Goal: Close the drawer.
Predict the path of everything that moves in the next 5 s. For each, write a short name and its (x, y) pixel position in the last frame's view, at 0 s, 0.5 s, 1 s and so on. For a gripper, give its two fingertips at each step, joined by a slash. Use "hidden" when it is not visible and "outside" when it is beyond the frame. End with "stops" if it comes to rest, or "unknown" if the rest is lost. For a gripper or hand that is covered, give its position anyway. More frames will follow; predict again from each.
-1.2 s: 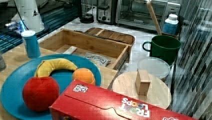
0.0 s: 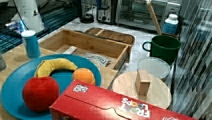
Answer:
wooden drawer with black handle: (85, 54) (85, 54) (85, 54) (85, 54) (85, 54) (83, 56) (79, 59) (73, 64) (64, 72) hidden hidden
black robot gripper: (99, 10)/(100, 9) (107, 13)/(108, 12) (111, 21)/(113, 20) (110, 31)/(111, 30) (108, 37)/(109, 36) (105, 41)/(106, 40) (102, 44)/(103, 43) (97, 49)/(99, 48) (89, 57)/(91, 55) (86, 60)/(88, 59) (84, 62)/(86, 61)

